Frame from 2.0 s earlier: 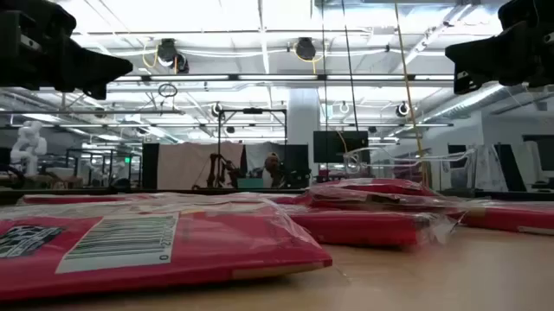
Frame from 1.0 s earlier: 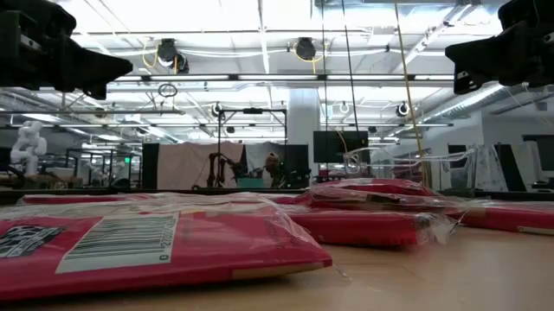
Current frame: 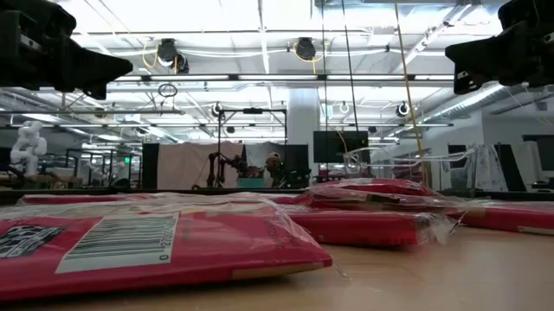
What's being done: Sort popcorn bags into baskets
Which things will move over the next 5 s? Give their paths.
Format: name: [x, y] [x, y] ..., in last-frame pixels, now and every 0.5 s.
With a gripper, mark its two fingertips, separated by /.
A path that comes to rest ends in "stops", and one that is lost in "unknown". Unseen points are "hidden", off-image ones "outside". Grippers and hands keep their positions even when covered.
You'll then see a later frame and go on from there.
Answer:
robot's left gripper: [133, 68]/[131, 66] [133, 68]/[131, 66] [133, 68]/[131, 66] [133, 68]/[131, 66] [133, 68]/[131, 66] [131, 42]/[128, 38] outside outside outside [173, 25]/[171, 21] [148, 93]/[132, 81]
robot's right gripper: [451, 65]/[451, 65] [451, 65]/[451, 65] [451, 65]/[451, 65] [451, 65]/[451, 65] [451, 65]/[451, 65] [451, 65]/[451, 65] [449, 66]/[449, 66] [438, 59]/[438, 59] outside [382, 9]/[382, 9] [387, 42]/[387, 42]

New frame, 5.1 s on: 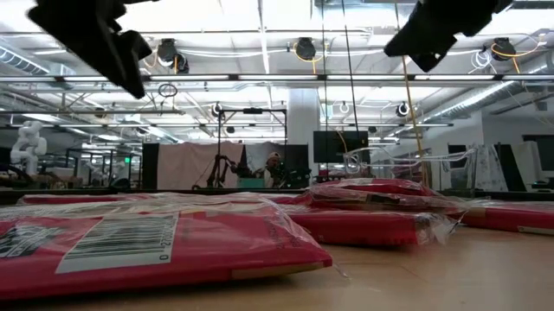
red popcorn bag: [80, 200] [80, 200] [80, 200] [91, 197] [140, 162] [221, 89] [234, 88] [238, 86] [268, 118] [301, 87] [325, 73]
robot's left gripper: [141, 100]/[118, 87] [79, 158]/[48, 168] [84, 182]/[50, 209] [94, 202]/[90, 206] [127, 153]/[127, 153] [200, 91]/[200, 91] [212, 90]/[212, 90] [212, 89]/[212, 89] [225, 91]/[224, 94] [235, 87]/[240, 85] [271, 104]/[283, 109]
robot's right gripper: [390, 52]/[390, 52] [384, 81]/[384, 81] [376, 71]/[376, 71] [373, 65]/[373, 65] [350, 54]/[350, 54] [309, 23]/[309, 27] [288, 53]/[285, 41] [271, 68]/[269, 62] [293, 94]/[293, 94] [333, 53]/[333, 53] [362, 44]/[362, 44]

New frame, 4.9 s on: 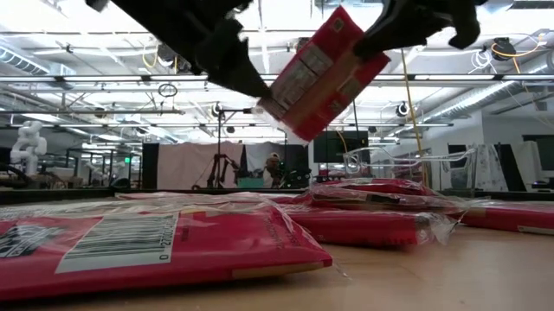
red popcorn bag: [322, 75] [338, 62] [317, 85] [278, 120] [271, 108] [284, 65] [294, 37] [297, 32] [300, 30] [306, 31] [321, 38]
robot's left gripper: [263, 98]/[274, 102] [290, 99]/[293, 100] [270, 109]/[270, 110] [248, 104]/[248, 105] [266, 34]/[266, 34] [270, 15]/[270, 15] [273, 16]/[273, 16] [270, 13]/[271, 13] [266, 24]/[266, 25] [251, 27]/[256, 33] [230, 16]/[249, 36]
robot's right gripper: [357, 49]/[356, 49] [370, 36]/[369, 36] [368, 39]/[369, 44] [352, 47]/[360, 71] [343, 62]/[347, 90] [328, 48]/[329, 78] [307, 43]/[310, 70] [310, 30]/[309, 52] [313, 16]/[312, 38] [308, 33]/[308, 39] [322, 43]/[322, 46]

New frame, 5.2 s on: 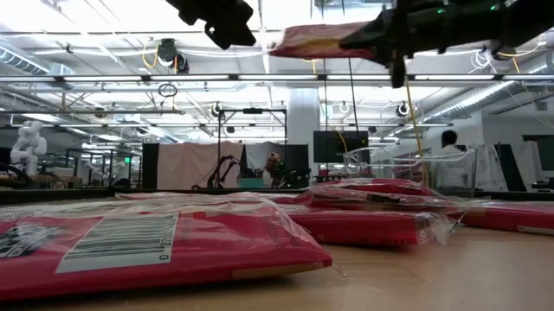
red popcorn bag: [327, 41] [370, 57] [394, 96] [418, 132] [431, 151] [433, 156] [439, 157] [446, 161] [409, 165] [370, 162] [381, 160]
clear plastic basket: [410, 175] [410, 175] [410, 175] [410, 175] [410, 175] [410, 175] [411, 175] [418, 175] [422, 175] [412, 175] [405, 175]
robot's left gripper: [237, 27]/[256, 44] [252, 67]/[262, 73] [256, 79]/[263, 83] [253, 83]/[260, 87] [254, 83]/[261, 87] [259, 85]/[264, 86] [261, 86]/[265, 86] [256, 92]/[259, 94] stops
robot's right gripper: [343, 45]/[343, 48] [381, 53]/[382, 54] [404, 98]/[405, 98] [433, 123]/[434, 123] [442, 139]/[443, 138] [443, 140]/[445, 140] [444, 142]/[446, 141] [457, 150]/[459, 150] [404, 154]/[406, 154] [370, 147]/[371, 147] [386, 143]/[387, 143]

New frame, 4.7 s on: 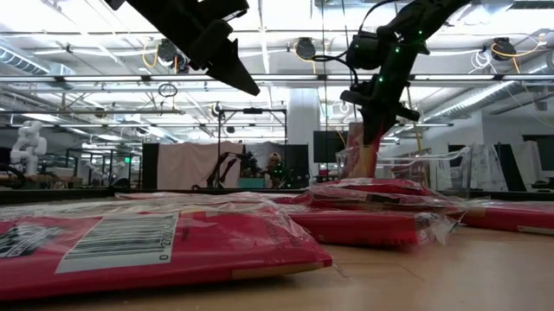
red popcorn bag: [359, 161] [396, 159] [419, 159] [422, 160] [425, 161] [430, 161] [436, 161] [441, 161] [446, 160] [449, 160] [451, 161]
robot's right gripper: [366, 145]/[367, 145] [416, 136]/[417, 135] [412, 140]/[413, 140] [430, 133]/[431, 132] [423, 145]/[424, 144] [431, 145]/[433, 145] [436, 147]/[440, 145] [445, 147]/[453, 143] [450, 144]/[461, 136] [449, 144]/[463, 132] [436, 131]/[449, 118]

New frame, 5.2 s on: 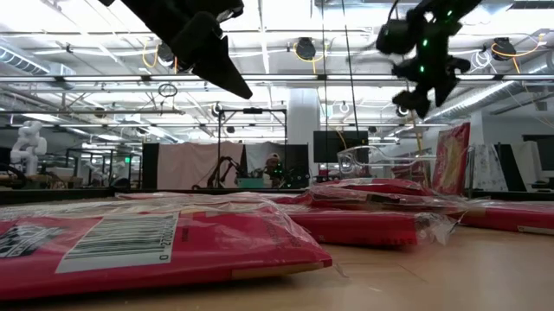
red popcorn bag: [192, 204] [192, 204] [192, 204] [192, 204] [192, 204] [192, 204] [192, 203] [205, 179] [223, 161] [224, 159] [225, 154]
robot's left gripper: [250, 97]/[252, 97] [246, 102]/[249, 100] [224, 116]/[228, 111] [192, 114]/[185, 106] [168, 191]/[143, 221] [182, 213]/[163, 242] [180, 227]/[179, 228] [201, 149]/[200, 149] [219, 122]/[219, 122] [222, 119]/[222, 119] [230, 95]/[230, 96]
robot's right gripper: [420, 116]/[435, 105] [358, 66]/[366, 76] [366, 59]/[357, 75] [355, 68]/[347, 82] [350, 70]/[340, 89] [353, 69]/[343, 90] [360, 64]/[348, 88] [353, 86]/[353, 110] [311, 122]/[309, 120] [246, 180]/[250, 161] [251, 160]/[252, 158]

